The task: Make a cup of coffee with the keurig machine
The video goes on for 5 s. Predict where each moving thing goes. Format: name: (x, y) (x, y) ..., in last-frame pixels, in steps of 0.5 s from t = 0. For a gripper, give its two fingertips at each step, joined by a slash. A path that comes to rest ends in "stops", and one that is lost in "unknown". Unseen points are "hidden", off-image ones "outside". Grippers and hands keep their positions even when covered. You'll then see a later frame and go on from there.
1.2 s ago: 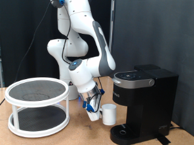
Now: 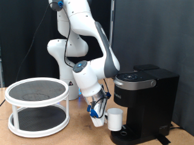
white mug: (115, 120) (115, 119) (115, 118) (115, 116) (116, 116) (116, 117) (115, 119) (113, 120) (111, 122) (107, 127) (105, 130)
gripper: (105, 120)/(105, 120) (105, 120)/(105, 120) (105, 118)/(105, 122) (106, 115)/(104, 125) (107, 116)/(104, 126) (107, 117)/(102, 127) (105, 117)/(100, 127) (104, 118)/(98, 128) (103, 118)/(98, 129) (98, 127)/(93, 137) (94, 134)/(88, 144)

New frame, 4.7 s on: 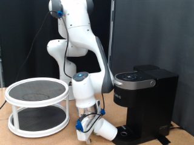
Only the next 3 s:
white mug: (105, 129) (105, 130) (105, 131) (105, 132) (102, 134) stops
gripper: (96, 131)/(90, 141) (95, 134)/(90, 144) (97, 130)/(94, 141) (97, 131)/(93, 142) (101, 126)/(99, 136) (102, 123)/(99, 134) (101, 119)/(99, 129)

